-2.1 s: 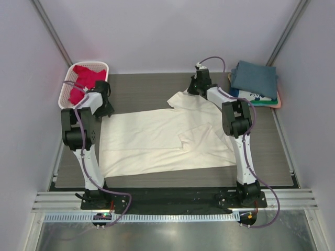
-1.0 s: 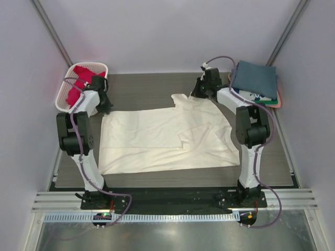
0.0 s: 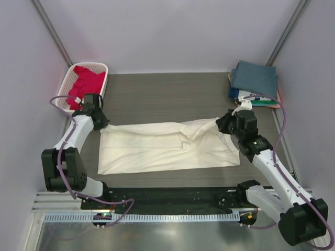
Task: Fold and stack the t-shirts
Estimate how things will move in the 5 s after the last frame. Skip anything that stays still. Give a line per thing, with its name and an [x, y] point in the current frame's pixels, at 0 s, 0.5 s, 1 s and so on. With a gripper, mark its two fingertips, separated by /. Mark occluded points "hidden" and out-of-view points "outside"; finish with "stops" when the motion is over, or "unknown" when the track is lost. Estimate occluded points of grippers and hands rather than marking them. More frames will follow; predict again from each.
cream t-shirt: [169, 146] [169, 147] [168, 147] [167, 144] [168, 130] [170, 132] [170, 132] [170, 132] [170, 132] [170, 132] [171, 125]
robot's left gripper: [104, 126]/[104, 126] [93, 135]/[103, 128] [106, 131]/[116, 126] [119, 142]/[126, 139] [154, 165]/[160, 162] [168, 167]/[177, 164] [140, 169]/[151, 167] [134, 181]/[145, 178] [141, 182]/[149, 178] [148, 183]/[148, 183] [155, 167]/[155, 167]
robot's right gripper: [218, 121]/[218, 121] [223, 133]/[231, 136] [213, 137]/[222, 143] [199, 125]/[210, 130] [176, 86]/[185, 88] [164, 87]/[174, 87] [178, 96]/[194, 98] [188, 176]/[202, 178] [188, 183]/[191, 183] [193, 184]/[194, 184] [193, 164]/[193, 164]

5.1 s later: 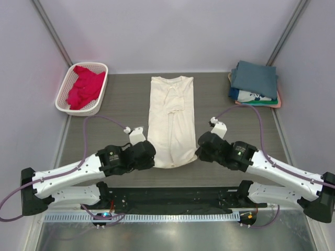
cream t-shirt: [172, 123] [172, 114] [172, 112] [172, 111] [172, 110] [172, 110] [172, 110] [172, 110] [173, 118] [174, 127] [175, 127]
robot's left gripper: [153, 161]/[153, 161] [148, 131]/[148, 131] [152, 115]/[152, 115] [150, 109]/[150, 109] [150, 102]/[154, 100] [137, 112]/[146, 108] [142, 141]/[151, 137] [147, 143]/[152, 140] [151, 142]/[151, 142] [149, 148]/[149, 148] [149, 131]/[149, 131]
robot's right gripper: [197, 153]/[197, 153] [199, 127]/[199, 127] [197, 116]/[197, 116] [194, 109]/[194, 109] [188, 100]/[196, 102] [197, 111]/[208, 115] [191, 139]/[200, 143] [193, 140]/[194, 141] [196, 140]/[196, 140] [206, 147]/[206, 147] [204, 129]/[205, 129]

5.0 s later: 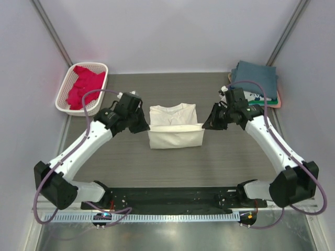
cream t-shirt: [175, 127] [173, 124] [174, 121] [174, 119] [174, 119] [175, 120] [175, 120] [175, 120] [175, 120] [179, 119] [205, 102]
robot's left gripper: [148, 128]/[148, 128] [147, 109]/[147, 109] [151, 103]/[151, 103] [142, 91]/[156, 85] [154, 125]/[167, 120] [145, 124]/[158, 122] [122, 119]/[139, 118] [114, 141]/[131, 139] [113, 141]/[131, 138] [112, 140]/[130, 138] [107, 142]/[124, 138]
robot's right gripper: [204, 127]/[204, 127] [198, 109]/[198, 109] [196, 102]/[197, 103] [194, 96]/[203, 101] [184, 131]/[191, 135] [192, 138]/[199, 142] [195, 102]/[209, 107] [191, 100]/[202, 105] [187, 103]/[193, 107] [190, 110]/[191, 111] [216, 83]/[217, 84]

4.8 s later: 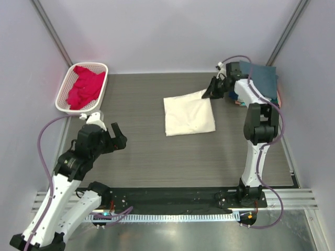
cream t-shirt: [189, 113] [237, 79] [249, 71] [250, 70] [252, 72] [254, 75] [252, 77] stops
robot's right gripper: [204, 98]/[204, 98] [240, 63]/[241, 63] [257, 52]/[257, 52] [263, 51]/[264, 52] [271, 51]/[271, 52] [275, 62]/[276, 62] [268, 69]/[269, 70] [276, 66]/[288, 68] [289, 38]/[310, 44] [235, 74]/[252, 78] [183, 116]/[198, 117]

